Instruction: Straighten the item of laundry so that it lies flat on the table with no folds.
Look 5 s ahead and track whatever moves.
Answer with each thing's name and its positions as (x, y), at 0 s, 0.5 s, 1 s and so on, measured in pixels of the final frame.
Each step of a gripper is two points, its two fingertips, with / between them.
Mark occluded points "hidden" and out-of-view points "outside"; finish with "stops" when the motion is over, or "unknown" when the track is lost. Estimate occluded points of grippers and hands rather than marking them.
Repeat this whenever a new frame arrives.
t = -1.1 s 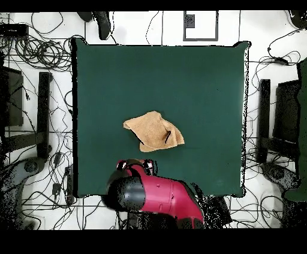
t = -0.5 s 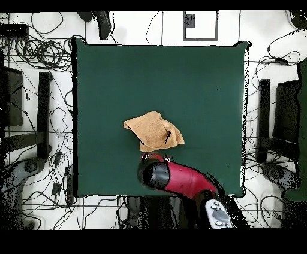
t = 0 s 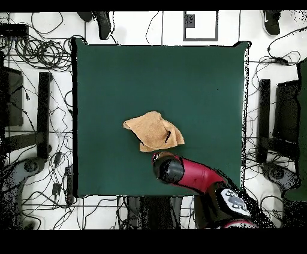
robot gripper: (160, 156)/(171, 159) (158, 153)/(168, 159) (153, 151)/(163, 160) (151, 152)/(158, 163) (151, 154)/(157, 165) (152, 157)/(157, 168) (171, 153)/(176, 158) (177, 150)/(182, 152) (165, 153)/(171, 155) (156, 158)/(161, 160) (160, 162)/(163, 164)

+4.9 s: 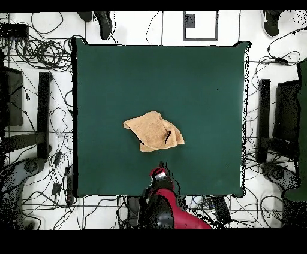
robot gripper: (161, 161)/(165, 163) (153, 166)/(155, 168) (149, 166)/(150, 169) (151, 163)/(152, 166) (153, 160)/(156, 163) (156, 158)/(158, 160) (164, 151)/(166, 153) (168, 148)/(169, 150) (169, 148)/(171, 149) (172, 147)/(176, 149) (172, 147)/(176, 148)

